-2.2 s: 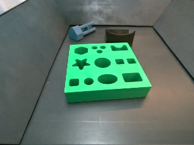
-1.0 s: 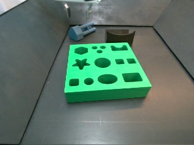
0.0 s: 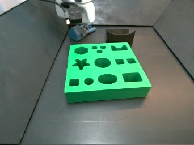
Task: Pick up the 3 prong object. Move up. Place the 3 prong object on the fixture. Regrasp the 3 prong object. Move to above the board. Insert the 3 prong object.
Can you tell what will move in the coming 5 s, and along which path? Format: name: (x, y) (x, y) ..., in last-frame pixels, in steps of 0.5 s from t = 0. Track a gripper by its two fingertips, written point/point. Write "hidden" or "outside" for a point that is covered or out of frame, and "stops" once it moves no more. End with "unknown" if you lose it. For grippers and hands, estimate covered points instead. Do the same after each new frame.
blue three-prong object: (81, 31) (82, 31) (81, 31) (81, 29) (81, 24) (80, 16) (79, 8) (79, 0) (84, 0) (89, 0) (95, 0)
gripper: (84, 35)/(72, 32) (81, 38)/(74, 36) (80, 37)/(75, 36) (80, 37)/(75, 35) (80, 31)/(74, 29) (79, 23)/(74, 22) (78, 13)/(72, 11) (77, 1)/outside (85, 1)/(77, 1) (93, 2)/(84, 2) (102, 2)/(92, 3)

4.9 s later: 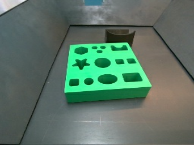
blue three-prong object: (93, 0) (104, 1) (115, 3) (123, 6) (122, 13) (121, 21) (121, 27) stops
gripper: (100, 2)/(91, 3) (110, 5)/(100, 6) (122, 6)/(111, 7) (130, 6)/(120, 7) (130, 7)/(120, 6) (128, 22)/(118, 22) (127, 32)/(118, 32) (131, 32)/(114, 32) (135, 21)/(114, 21) (139, 5)/(116, 4) outside

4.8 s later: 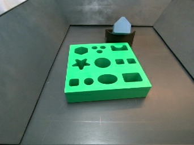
gripper: outside outside outside outside outside outside outside outside outside (136, 8)/(114, 8) (133, 23)/(113, 23)

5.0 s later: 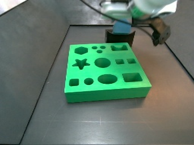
blue three-prong object: (121, 28) (121, 28) (122, 20) (122, 9) (120, 0) hidden (102, 0) (99, 0) (98, 0) (99, 3) (100, 5)
gripper: (133, 23)/(113, 23) (128, 32)/(117, 32) (127, 25)/(118, 25) (127, 12)/(117, 12) outside outside outside outside outside outside outside

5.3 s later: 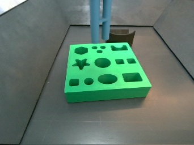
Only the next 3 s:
blue three-prong object: (101, 7) (99, 17) (98, 23) (97, 29) (98, 28) (101, 23) (100, 23)
gripper: outside (106, 2)/(96, 6) (104, 10)/(96, 15) (102, 18)/(94, 23) (104, 18)/(97, 22) (105, 14)/(100, 18) (104, 15)/(99, 19)

